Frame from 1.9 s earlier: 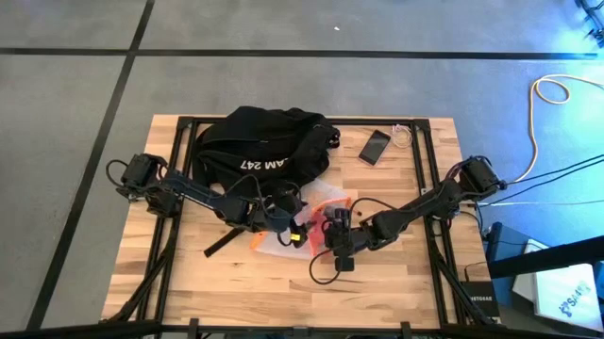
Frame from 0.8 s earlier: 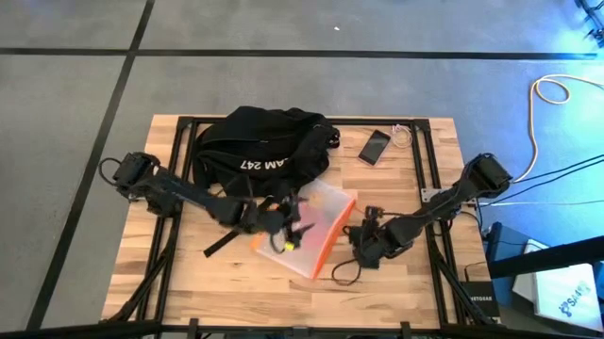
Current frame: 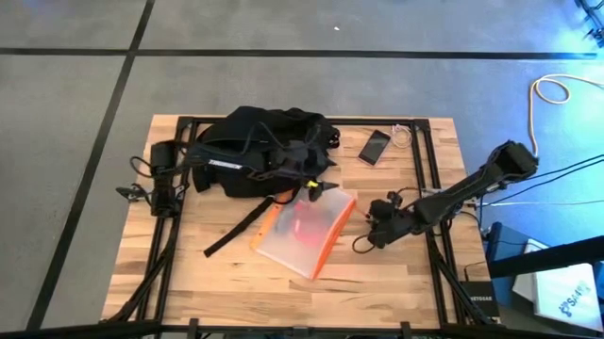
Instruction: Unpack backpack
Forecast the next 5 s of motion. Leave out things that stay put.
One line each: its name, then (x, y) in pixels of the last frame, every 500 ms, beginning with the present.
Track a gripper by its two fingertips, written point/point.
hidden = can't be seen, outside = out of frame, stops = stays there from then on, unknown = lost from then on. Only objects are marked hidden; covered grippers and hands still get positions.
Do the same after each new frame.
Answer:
robot's left gripper: (336, 166)/(338, 185) (350, 176)/(351, 194) (353, 183)/(350, 201) (354, 188)/(350, 206) (351, 187)/(347, 205) (351, 187)/(348, 205) (351, 187)/(347, 205) (346, 192)/(342, 210) (349, 190)/(345, 208) (348, 197)/(342, 212) (345, 205)/(343, 211)
robot's right gripper: (367, 221)/(370, 214) (363, 223)/(366, 216) (360, 216)/(364, 210) (356, 207)/(360, 203) (356, 202)/(361, 198) (353, 204)/(357, 201) (348, 203)/(355, 198) (346, 207)/(349, 204) (343, 207)/(343, 206) stops

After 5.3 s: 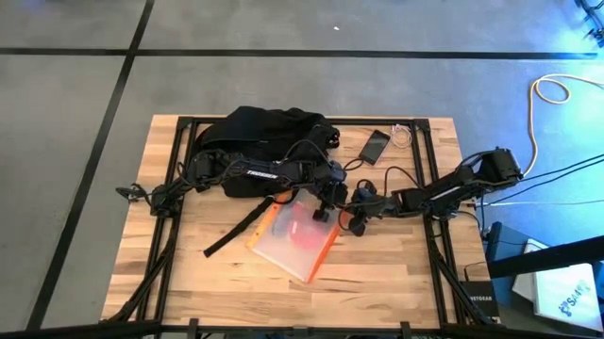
robot's left gripper: (345, 208)/(344, 209) (346, 209)/(345, 210) (346, 207)/(345, 209) (343, 207)/(343, 207) (345, 197)/(345, 197) (342, 195)/(342, 195) stops
robot's right gripper: (343, 207)/(343, 207) (343, 208)/(343, 208) (343, 208)/(343, 208) (340, 216)/(343, 209) (353, 214)/(359, 203) (359, 214)/(362, 208) (359, 219)/(362, 213) (359, 219)/(361, 215) (361, 218)/(361, 218) (358, 236)/(358, 236) (348, 224)/(348, 223)

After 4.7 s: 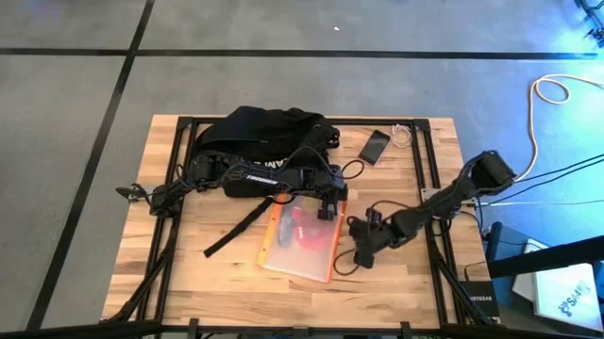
robot's right gripper: (354, 239)/(354, 239) (344, 226)/(347, 221) (338, 229)/(344, 217) (341, 227)/(346, 216) (343, 226)/(346, 219) (343, 225)/(344, 222) (344, 224)/(344, 224) (347, 237)/(347, 237) (349, 229)/(350, 227) (358, 218)/(370, 207) (361, 215)/(368, 205)

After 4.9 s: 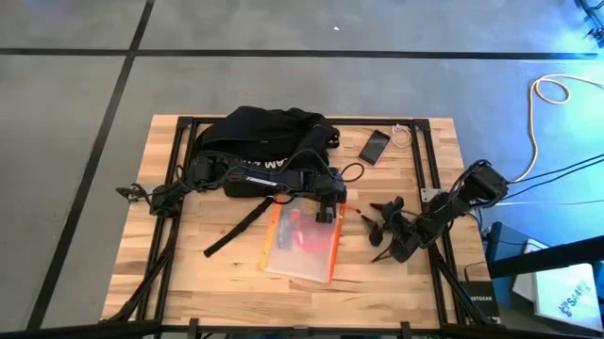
robot's left gripper: (339, 200)/(339, 200) (339, 200)/(339, 200) (340, 200)/(340, 200) (339, 200)/(339, 200) (339, 200)/(339, 200) (339, 200)/(339, 200) (339, 201)/(339, 201) (338, 203)/(335, 214) (345, 200)/(341, 211) (338, 197)/(336, 204) (335, 211)/(328, 220)
robot's right gripper: (362, 215)/(370, 205) (360, 216)/(366, 207) (355, 212)/(361, 203) (352, 212)/(356, 206) (352, 214)/(352, 214) (340, 235)/(340, 235) (339, 234)/(339, 234) (344, 227)/(344, 227) (347, 226)/(347, 226) (341, 230)/(341, 230) (334, 232)/(334, 232)

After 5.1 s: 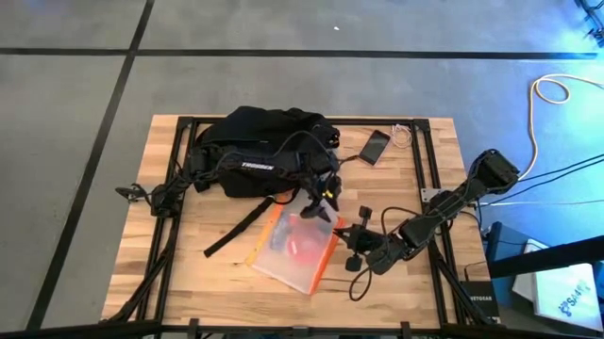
robot's left gripper: (336, 211)/(330, 220) (342, 208)/(334, 220) (343, 216)/(334, 227) (340, 217)/(338, 219) (337, 217)/(337, 217) (336, 211)/(336, 211) (328, 205)/(328, 205) (320, 202)/(320, 202) (314, 202)/(313, 202) (315, 193)/(313, 198) (316, 195)/(310, 203)
robot's right gripper: (334, 232)/(334, 232) (333, 234)/(333, 234) (333, 234)/(333, 234) (333, 234)/(333, 234) (338, 237)/(338, 237) (346, 243)/(346, 243) (343, 241)/(343, 241) (333, 238)/(333, 238) (324, 240)/(324, 240) stops

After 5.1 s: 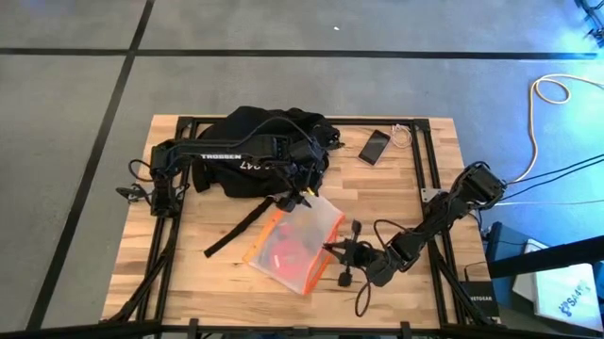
translucent zip pouch with orange edges: (294, 242) (299, 247) (300, 247) (297, 246) (293, 250) (289, 257) (289, 260) (289, 261) (287, 261) stops
robot's left gripper: (316, 196)/(310, 205) (333, 209)/(322, 224) (332, 229)/(319, 244) (314, 242)/(304, 260) (280, 255)/(272, 276) (259, 272)/(255, 295) (265, 282)/(260, 305) (275, 275)/(272, 298) (275, 286)/(273, 295) (275, 285)/(274, 292) (273, 291)/(273, 291)
robot's right gripper: (323, 246)/(323, 246) (335, 267)/(335, 267) (334, 260)/(334, 260) (332, 262)/(332, 262) (317, 273)/(317, 273) (282, 290)/(282, 290) (264, 290)/(264, 290) (263, 292)/(263, 292) (260, 288)/(260, 288) stops

